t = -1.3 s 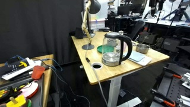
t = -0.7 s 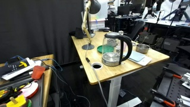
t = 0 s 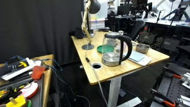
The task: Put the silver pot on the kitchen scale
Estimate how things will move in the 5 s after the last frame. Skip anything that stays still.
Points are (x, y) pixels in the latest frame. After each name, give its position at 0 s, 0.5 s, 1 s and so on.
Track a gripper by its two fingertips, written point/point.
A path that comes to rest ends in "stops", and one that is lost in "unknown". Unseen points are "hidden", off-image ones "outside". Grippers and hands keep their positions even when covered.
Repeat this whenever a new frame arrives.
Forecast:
robot gripper: (136, 17)/(142, 17) (136, 21)/(144, 22) (136, 25)/(145, 26) (136, 29)/(147, 31) (135, 34)/(147, 35) (134, 38)/(146, 39) (133, 40)/(144, 42) (132, 43)/(142, 45) (132, 45)/(140, 46) (132, 46)/(139, 47) (133, 47)/(137, 47)

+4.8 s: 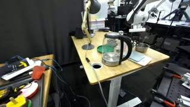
silver pot: (142, 48) (142, 47) (141, 44) (143, 43) (144, 45) (142, 48) (139, 51) (139, 53) stops
robot gripper: (133, 47)/(137, 47) (134, 46)/(137, 47) (133, 43)/(136, 44) (135, 41)/(137, 42) (136, 43)/(138, 43) (134, 47)/(137, 47) (133, 49)/(135, 49) (133, 51)/(136, 51) (127, 50)/(137, 48) (130, 38)/(140, 39) (131, 36)/(142, 37)

